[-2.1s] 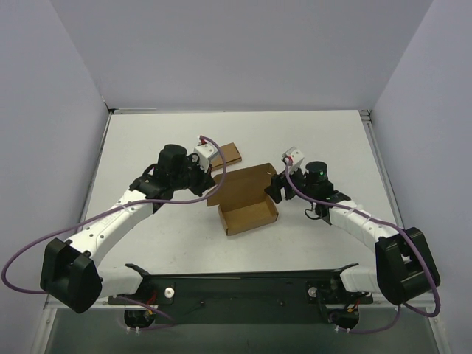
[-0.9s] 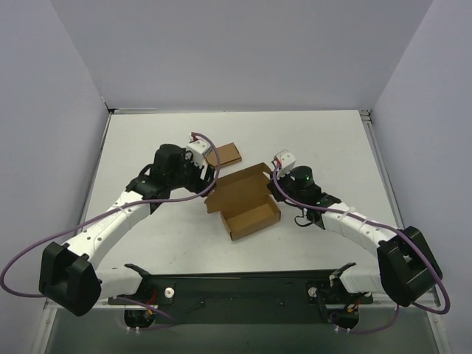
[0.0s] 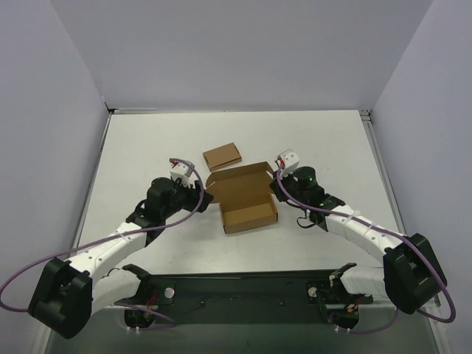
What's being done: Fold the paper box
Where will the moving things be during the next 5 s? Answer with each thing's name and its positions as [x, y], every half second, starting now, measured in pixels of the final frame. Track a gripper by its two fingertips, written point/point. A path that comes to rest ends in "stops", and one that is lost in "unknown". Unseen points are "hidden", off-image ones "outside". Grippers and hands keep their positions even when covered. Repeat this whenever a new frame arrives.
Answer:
large brown paper box: [243, 197] [245, 196] [248, 193] [248, 191] [251, 199] [254, 211] [252, 217] [249, 222] [246, 226] [244, 228] [243, 231]
robot's left gripper: [199, 191]/[213, 196] [208, 191]/[213, 192] [221, 184]/[221, 184] [225, 180]/[225, 180] [227, 190]/[227, 190] [232, 201]/[232, 201] [229, 204]/[229, 204] [225, 207]/[225, 207] [221, 210]/[222, 211] [216, 216]/[227, 223] [210, 222]/[221, 230]
robot's right gripper: [270, 185]/[273, 183] [271, 185]/[274, 184] [273, 183]/[277, 182] [271, 187]/[275, 186] [272, 193]/[277, 192] [266, 198]/[288, 197] [275, 205]/[297, 204] [264, 200]/[287, 197] [257, 207]/[277, 204] [259, 213]/[277, 211] [259, 217]/[277, 215]

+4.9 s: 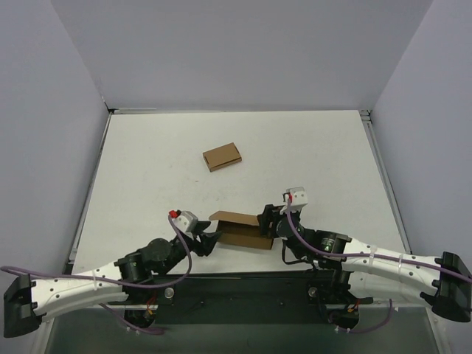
large brown paper box: [243, 230] [243, 234] [244, 236] [245, 240] [245, 242] [246, 245] [249, 246] [251, 241] [251, 241] [255, 234] [257, 231]
robot's left gripper: [211, 222]/[222, 231] [214, 212]/[226, 219] [221, 199]/[233, 202] [220, 227]/[229, 230] [219, 213]/[230, 217] [214, 228]/[225, 232] [211, 207]/[225, 212] [186, 173]/[201, 175] [182, 177]/[196, 178] stops
robot's right gripper: [259, 216]/[277, 213] [259, 221]/[277, 218] [261, 227]/[279, 224] [262, 234]/[280, 230] [258, 235]/[279, 229] [261, 252]/[279, 245] [257, 253]/[277, 238] [242, 272]/[255, 246] [242, 264]/[248, 244] [246, 250]/[248, 243] [249, 244]/[250, 241]

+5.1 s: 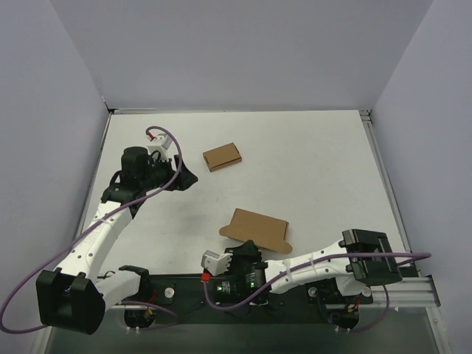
large brown paper box: [257, 231] [262, 225] [262, 228] [254, 219] [254, 221] [254, 219] [254, 218] [251, 219] [250, 209] [253, 205] [253, 203]
robot's left gripper: [183, 176]/[197, 178] [183, 177]/[197, 178] [184, 177]/[198, 179] [188, 178]/[201, 180] [212, 200]/[222, 206] [245, 219]/[254, 225] [249, 216]/[258, 222] [223, 188]/[234, 195] [203, 194]/[217, 200] [203, 195]/[218, 202] [217, 177]/[230, 187]
robot's right gripper: [249, 242]/[250, 239] [255, 232]/[257, 228] [257, 222]/[259, 218] [255, 205]/[256, 202] [258, 202]/[260, 200] [255, 201]/[257, 199] [255, 200]/[257, 199] [250, 204]/[251, 201] [247, 199]/[249, 195] [244, 201]/[254, 181] [275, 201]/[294, 192]

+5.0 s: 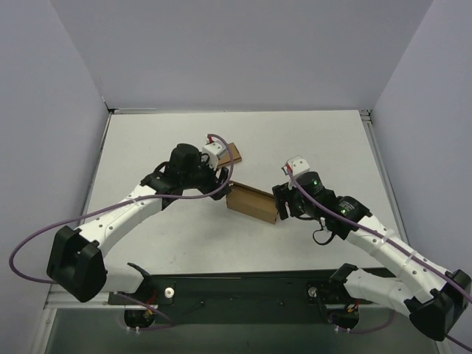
robot's left gripper: [218, 180]/[230, 189] [220, 178]/[231, 187] [221, 180]/[230, 186] [223, 182]/[228, 185] [229, 181]/[229, 181] [226, 182]/[226, 182] [227, 187]/[227, 187] [229, 188]/[229, 188] [228, 188]/[228, 188] stops
robot's right gripper: [277, 206]/[296, 197] [282, 206]/[297, 202] [280, 206]/[292, 203] [282, 208]/[288, 205] [283, 206]/[286, 205] [280, 205]/[284, 204] [280, 204]/[284, 203] [278, 201]/[281, 201] [276, 201]/[279, 201] [276, 205]/[279, 205] [272, 210]/[281, 209]

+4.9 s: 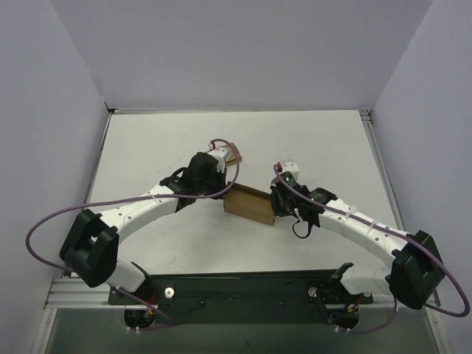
robot's left gripper: [227, 191]/[227, 191] [228, 193]/[228, 193] [227, 196]/[227, 196] [227, 196]/[227, 196] [227, 197]/[229, 198] [222, 193]/[235, 199] [222, 178]/[235, 180] [226, 176]/[239, 178] [224, 188]/[234, 189] [224, 193]/[232, 195] [220, 182]/[232, 185]
robot's right gripper: [274, 208]/[280, 207] [269, 206]/[288, 203] [270, 191]/[287, 190] [271, 200]/[284, 200] [277, 207]/[287, 208] [276, 207]/[288, 207] [276, 206]/[298, 207] [277, 193]/[296, 196] [274, 201]/[289, 204] [275, 206]/[288, 209] [275, 205]/[289, 208]

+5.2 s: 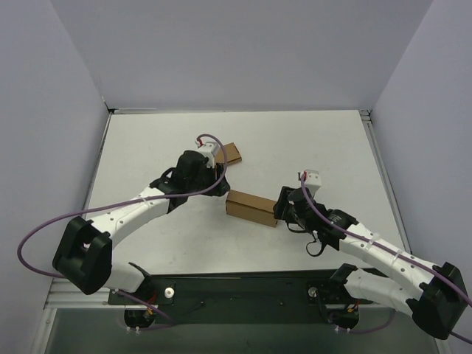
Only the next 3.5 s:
large brown paper box: [252, 208] [252, 208] [252, 207] [254, 213] [252, 226] [246, 222] [241, 205] [235, 180]
robot's left gripper: [219, 185]/[229, 187] [220, 193]/[229, 195] [223, 195]/[228, 196] [227, 199]/[232, 201] [214, 218]/[226, 221] [200, 191]/[215, 194] [183, 178]/[197, 180] [177, 175]/[191, 177]
robot's right gripper: [275, 207]/[289, 209] [275, 211]/[287, 213] [275, 211]/[286, 213] [274, 216]/[286, 218] [273, 233]/[290, 234] [264, 246]/[287, 241] [256, 220]/[279, 218] [248, 189]/[271, 185]

